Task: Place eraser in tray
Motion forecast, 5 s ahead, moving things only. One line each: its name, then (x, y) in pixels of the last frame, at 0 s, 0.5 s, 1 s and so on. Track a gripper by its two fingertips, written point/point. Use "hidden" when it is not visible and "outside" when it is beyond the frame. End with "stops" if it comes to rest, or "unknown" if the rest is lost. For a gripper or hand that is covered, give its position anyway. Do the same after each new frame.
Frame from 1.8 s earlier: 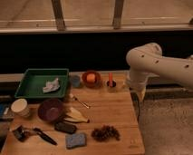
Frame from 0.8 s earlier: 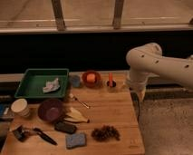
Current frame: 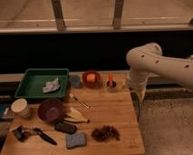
robot's right gripper: (122, 91)/(141, 100) (122, 91)/(141, 100) (114, 91)/(133, 97) (90, 97)/(109, 98) (86, 100)/(105, 100) (82, 104)/(100, 99) (76, 106)/(93, 100) (68, 111)/(85, 104) (60, 116)/(77, 109) (59, 117)/(76, 109) (56, 121)/(73, 112)

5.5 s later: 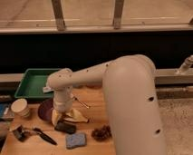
black eraser: (65, 128) (65, 128) (65, 128) (65, 128) (65, 128) (64, 129) (63, 131) (63, 131) (65, 129) (72, 119) (78, 105)
robot's right gripper: (55, 126)/(72, 117) (55, 131)/(71, 123) (55, 133)/(71, 125) (56, 132)/(72, 123) (56, 132)/(72, 122) (55, 135)/(70, 125) (61, 134)/(65, 131) (63, 133)/(64, 132) (66, 129)/(67, 128) (76, 124)/(77, 123) (86, 109)/(87, 108)

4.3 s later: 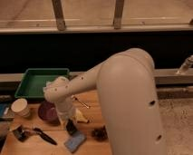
black eraser: (69, 125) (75, 111) (81, 97) (70, 81) (60, 70) (54, 67) (53, 71) (52, 75) (49, 76) (45, 76) (40, 76)
robot's right gripper: (70, 126)/(72, 125) (84, 117)/(85, 116) (83, 97)/(85, 96) (73, 82)/(74, 81) (63, 71)/(64, 71) (59, 69)/(59, 69) (59, 73)/(60, 73) (56, 78)/(57, 78) (52, 79)/(53, 78) (47, 78)/(48, 78) (42, 78)/(43, 78)

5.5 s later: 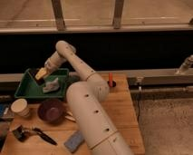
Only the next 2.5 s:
black eraser: (37, 77) (35, 75) (34, 74) (33, 73) stops
robot's right gripper: (40, 78)/(41, 78) (37, 77)/(37, 77) (34, 74)/(35, 73) (34, 76)/(38, 75) stops

